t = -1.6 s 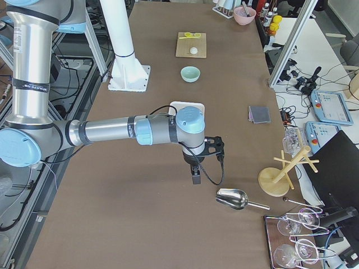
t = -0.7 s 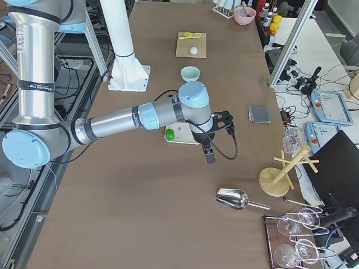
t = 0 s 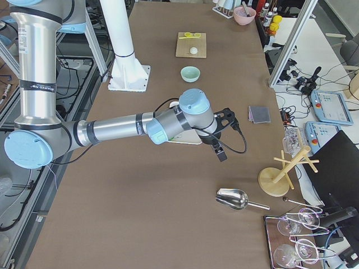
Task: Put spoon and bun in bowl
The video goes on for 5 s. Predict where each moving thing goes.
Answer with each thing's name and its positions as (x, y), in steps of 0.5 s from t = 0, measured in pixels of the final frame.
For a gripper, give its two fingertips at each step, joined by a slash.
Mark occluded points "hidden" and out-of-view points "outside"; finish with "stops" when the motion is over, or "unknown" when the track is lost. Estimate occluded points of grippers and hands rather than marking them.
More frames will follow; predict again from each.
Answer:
white spoon: hidden hidden (186, 117) (186, 117) (186, 117) (186, 117) (186, 117) (186, 114) (187, 107) (188, 101) (191, 87)
robot's left gripper: outside outside (217, 0)/(213, 3) (215, 13)/(213, 16) (212, 22)/(211, 25) stops
robot's right gripper: (214, 142)/(223, 158) (218, 129)/(223, 146) (216, 104)/(216, 118) (205, 99)/(204, 111) (196, 102)/(194, 111) (193, 108)/(191, 115) (192, 112)/(191, 118) (191, 115)/(190, 120) (191, 116)/(190, 120) (191, 110)/(191, 112) (194, 85)/(193, 87)

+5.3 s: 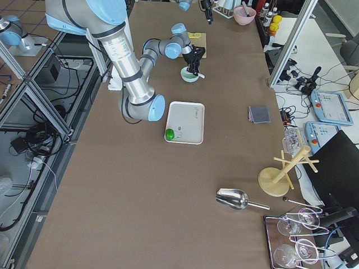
white spoon: (195, 73) (197, 75) (199, 77) (200, 79) (201, 80) (201, 80) (202, 80) (202, 80) (201, 80) (203, 78) (207, 75)
robot's left gripper: (212, 23)/(210, 26) (211, 23)/(210, 26) (210, 25)/(209, 27) (207, 31)/(205, 34) (206, 33)/(205, 36) (207, 33)/(206, 36) (209, 31)/(207, 35) stops
robot's right gripper: (198, 74)/(197, 76) (200, 70)/(199, 72) (199, 68)/(195, 75) (202, 66)/(198, 76) (202, 68)/(199, 77) (204, 75)/(200, 84) (209, 79)/(204, 86) (210, 83)/(206, 89) (205, 80)/(200, 86) (201, 81)/(199, 83) (206, 77)/(206, 78)

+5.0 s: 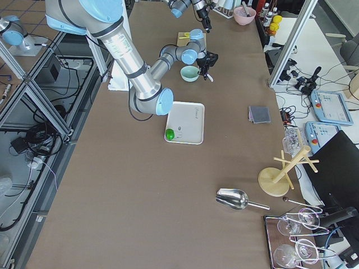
white spoon: (207, 75) (204, 72) (200, 69) (197, 66) (195, 70) (193, 74) stops
robot's left gripper: (210, 30)/(208, 34) (210, 31)/(208, 35) (209, 32)/(207, 36) (209, 33)/(207, 37) (209, 34)/(207, 39) (209, 35)/(207, 39) (209, 35)/(207, 39) (207, 37)/(205, 41) (199, 45)/(197, 48) (198, 46)/(194, 51) (197, 49)/(194, 53)
robot's right gripper: (206, 77)/(206, 77) (197, 69)/(197, 70) (193, 70)/(192, 71) (198, 70)/(197, 71) (195, 69)/(194, 70) (195, 68)/(195, 69) (198, 65)/(195, 70) (205, 60)/(202, 68) (215, 66)/(215, 75) (217, 72)/(220, 82) (218, 73)/(220, 83)

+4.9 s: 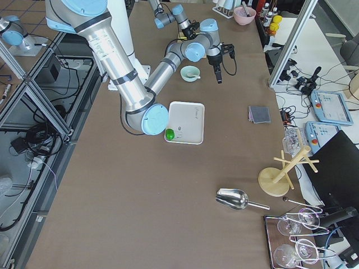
white bun: hidden hidden hidden (196, 67) (190, 72) stops
robot's left gripper: (197, 49)/(195, 52) (196, 51)/(195, 52) (199, 59)/(199, 60) (199, 67)/(199, 68) (196, 66)/(192, 70) (206, 52)/(203, 57) (215, 19)/(210, 25) outside/(204, 4) outside outside outside
robot's right gripper: (218, 73)/(220, 83) (218, 73)/(220, 83) (216, 76)/(218, 86) (215, 78)/(217, 88) (215, 78)/(216, 88) (215, 88)/(217, 98) (216, 112)/(221, 125) (200, 160)/(206, 177) (189, 174)/(193, 194) (189, 171)/(193, 191) (188, 171)/(192, 191)

